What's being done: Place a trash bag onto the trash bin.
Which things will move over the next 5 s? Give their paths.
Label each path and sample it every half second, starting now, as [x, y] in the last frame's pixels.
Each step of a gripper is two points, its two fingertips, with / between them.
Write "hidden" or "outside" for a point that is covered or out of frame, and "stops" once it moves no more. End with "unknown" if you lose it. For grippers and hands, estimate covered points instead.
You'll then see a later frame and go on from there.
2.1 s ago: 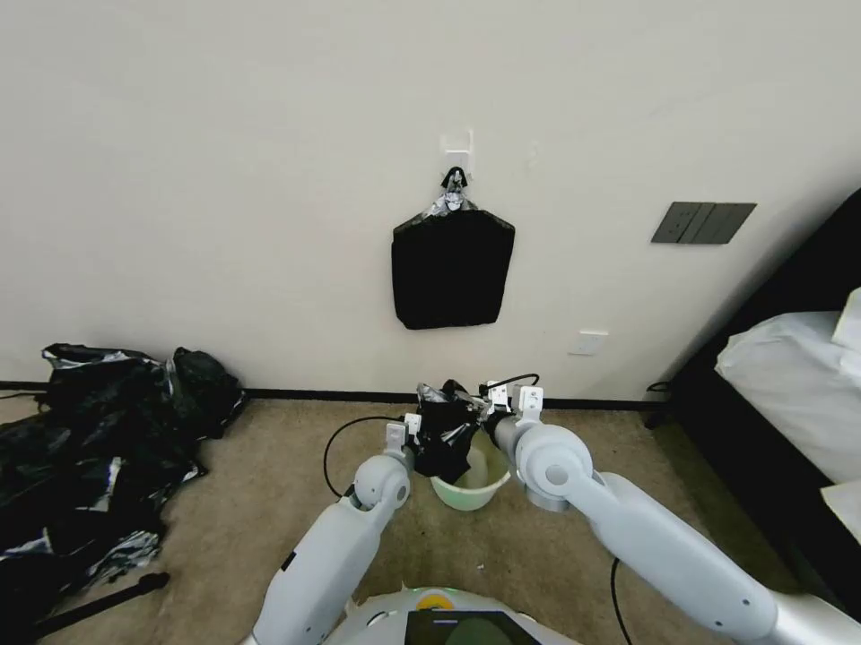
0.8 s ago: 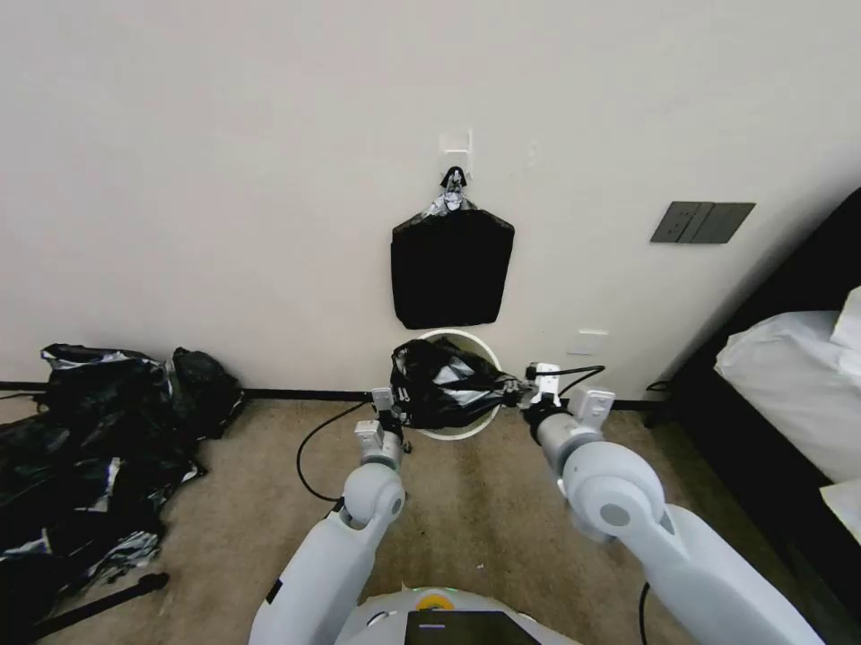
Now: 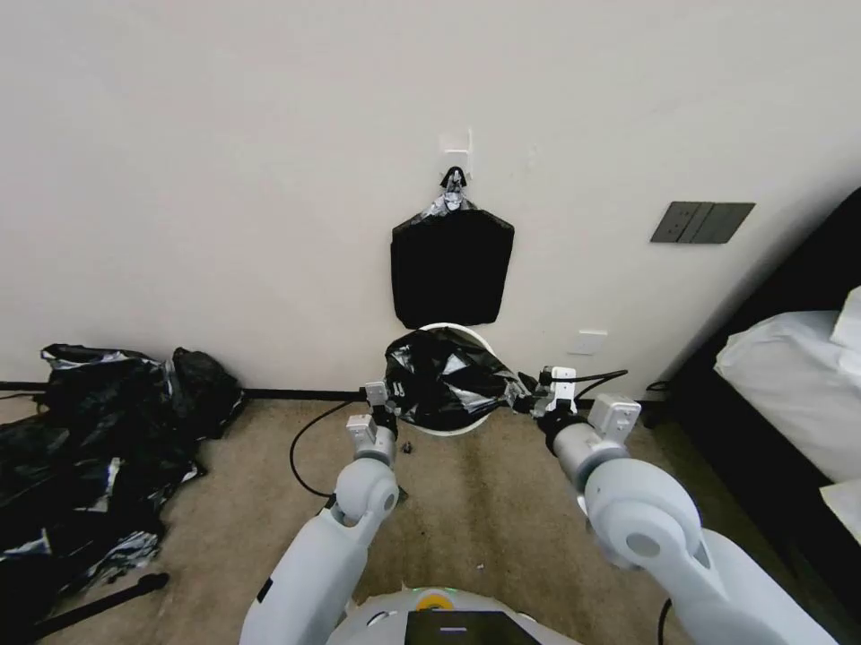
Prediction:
light green trash bin: [444, 380] [443, 378] [444, 377] [449, 375] [454, 373] [457, 374] [459, 384] [460, 387] [461, 383] [461, 379] [460, 376]
robot's left gripper: [397, 367]/[398, 367] [394, 364]/[395, 364] [395, 358]/[395, 358] [399, 350]/[400, 350] [406, 348]/[407, 348] [408, 349]/[409, 349] [413, 358]/[414, 358] [419, 357]/[420, 357] [418, 355]/[419, 355] [414, 353]/[415, 353] [407, 350]/[408, 350]
robot's right gripper: [519, 374]/[505, 372] [536, 355]/[492, 359] [472, 348]/[431, 380] [458, 354]/[426, 385] [458, 350]/[432, 375] [459, 352]/[452, 359] [460, 339]/[457, 341] [466, 321]/[463, 322] [470, 308]/[467, 309] [481, 309]/[479, 308] [490, 307]/[489, 307]

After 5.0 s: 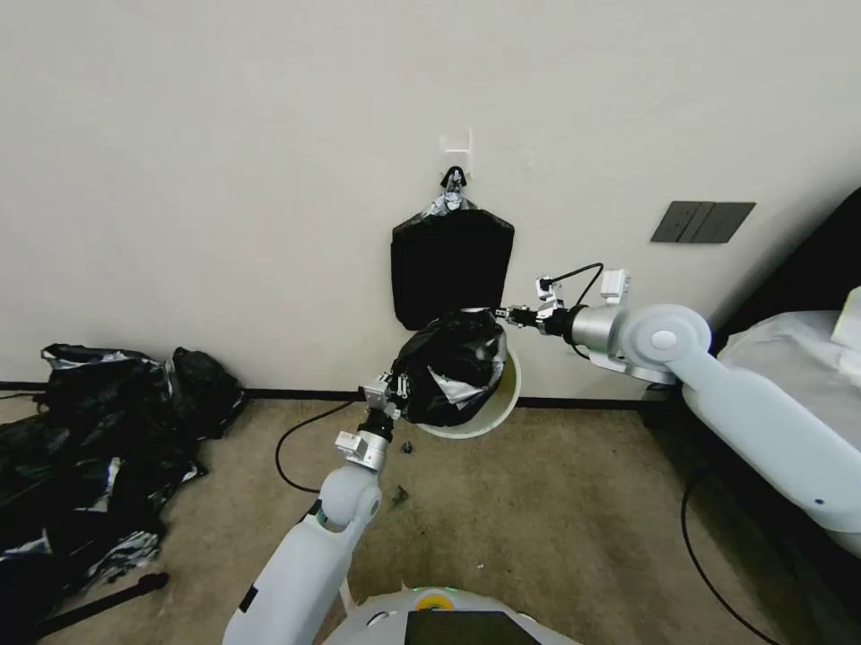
robot's left gripper: [407, 350]/[408, 350] [408, 355]/[409, 355] [403, 355]/[404, 355] [407, 349]/[408, 349] [406, 350]/[406, 350] [403, 353]/[404, 353] [401, 354]/[401, 354] [394, 348]/[395, 348] [402, 337]/[403, 337] [410, 332]/[411, 332] [411, 336]/[412, 336]
robot's right gripper: [490, 307]/[489, 307] [509, 309]/[501, 307] [518, 298]/[492, 292] [502, 321]/[468, 314] [494, 318]/[480, 315] [505, 315]/[503, 315] [518, 323]/[516, 322] [505, 321]/[486, 322] [483, 357]/[447, 388] [487, 371]/[458, 384] [478, 379]/[469, 382]

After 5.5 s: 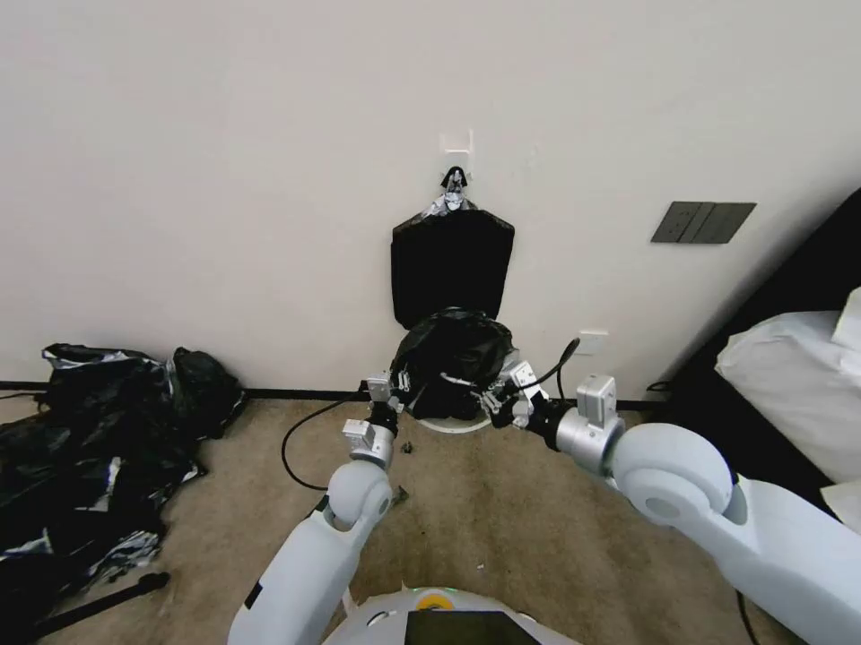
light green trash bin: [453, 372] [451, 366] [448, 360] [448, 357] [443, 358] [446, 357] [452, 356] [458, 354] [453, 348] [448, 347] [440, 349]
robot's right gripper: [464, 382]/[463, 382] [444, 418]/[444, 418] [458, 424]/[458, 424] [467, 418]/[467, 418] [464, 390]/[449, 416] [464, 382]/[432, 423] [452, 394]/[420, 427] [441, 422]/[413, 465] [457, 424]/[430, 465] [480, 407]/[451, 442] [487, 410]/[455, 443]

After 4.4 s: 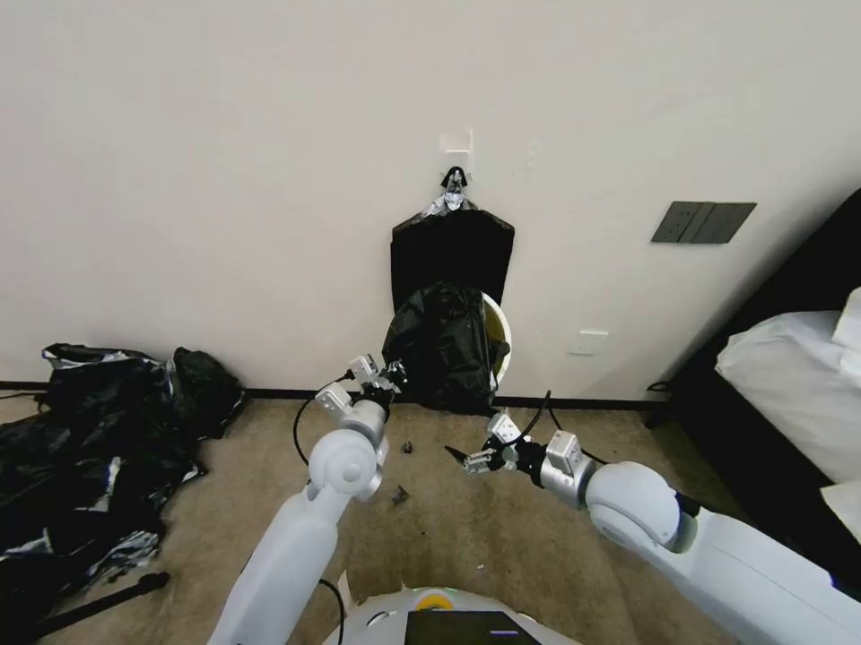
black trash bag: [443, 349] [439, 352] [435, 353] [439, 351] [443, 349] [445, 351] [445, 355] [448, 363] [453, 365] stops
light green trash bin: [449, 347] [441, 348] [436, 351] [445, 349] [452, 349] [456, 349] [455, 353] [448, 360] [450, 365] stops
robot's right gripper: [475, 410]/[446, 447] [488, 406]/[456, 439] [502, 361]/[459, 387] [501, 342]/[459, 358] [500, 347]/[464, 360] [484, 354]/[468, 359] [479, 356]/[479, 356] [502, 345]/[502, 345] [513, 336]/[513, 336] [514, 342]/[514, 342] [516, 350]/[512, 350]

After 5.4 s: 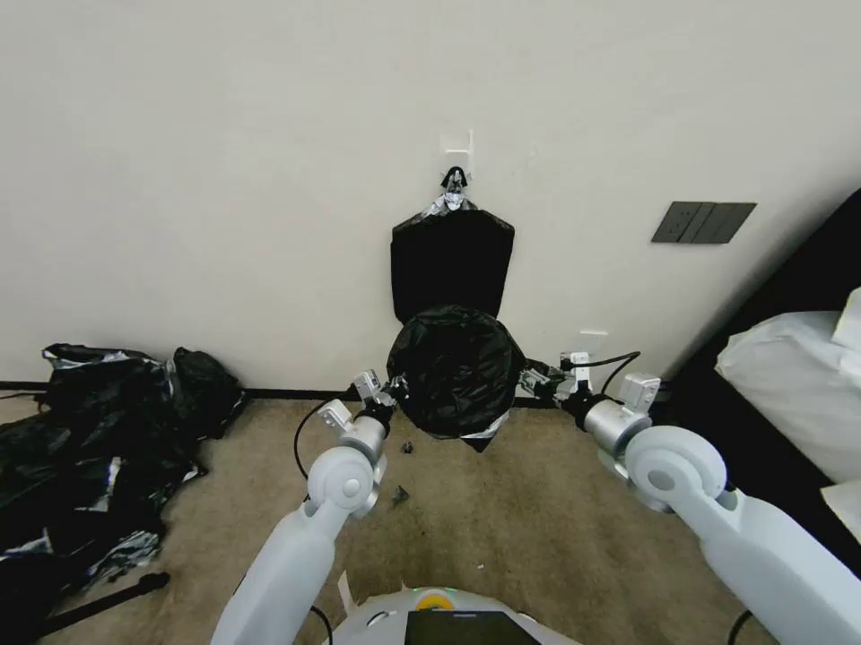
black trash bag: [456, 374] [455, 378] [455, 381] [456, 383] [463, 383] [472, 386] [482, 392] [493, 398] [497, 401] [476, 394] [469, 414]
light green trash bin: [453, 371] [454, 376] [454, 381] [456, 384] [462, 384] [471, 387] [480, 395] [489, 402] [492, 405] [473, 396] [466, 416]
robot's left gripper: [407, 366]/[408, 366] [404, 369]/[404, 368] [400, 364]/[400, 364] [407, 365]/[407, 365] [412, 364]/[412, 364] [417, 365]/[417, 365] [422, 369]/[422, 369] [430, 373]/[430, 373] [432, 375]/[432, 375] [414, 377]/[415, 377] [408, 399]/[408, 399]
robot's right gripper: [528, 361]/[508, 362] [557, 345]/[519, 345] [519, 342]/[477, 352] [460, 372]/[443, 372] [448, 373]/[448, 373] [449, 372]/[449, 372] [453, 374]/[452, 374] [456, 374]/[456, 374] [456, 375]/[456, 375] [452, 382]/[441, 380] [479, 370]/[444, 370]

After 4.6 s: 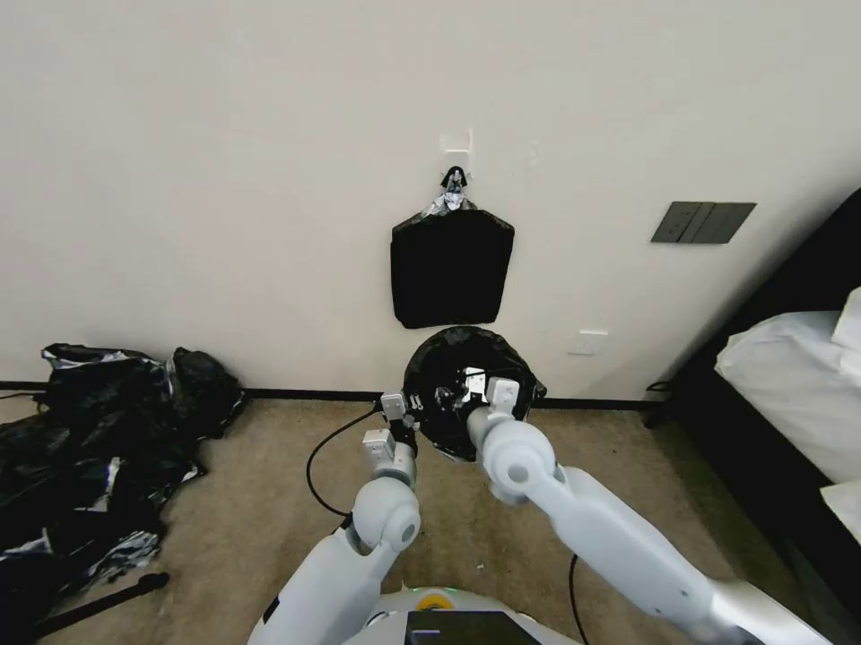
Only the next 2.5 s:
black trash bag: [471, 392] [468, 419] [465, 446] [464, 460] [466, 458] [468, 453]
light green trash bin: [468, 394] [466, 422] [464, 450] [463, 465] stops
robot's left gripper: [413, 379]/[414, 379] [408, 410]/[408, 409] [415, 443]/[415, 443] [417, 456]/[418, 456] [405, 456]/[427, 451] [375, 417]/[414, 409]
robot's right gripper: [452, 385]/[438, 382] [496, 358]/[453, 359] [515, 366]/[465, 369] [516, 362]/[466, 365] [515, 361]/[465, 363] [525, 363]/[476, 363]

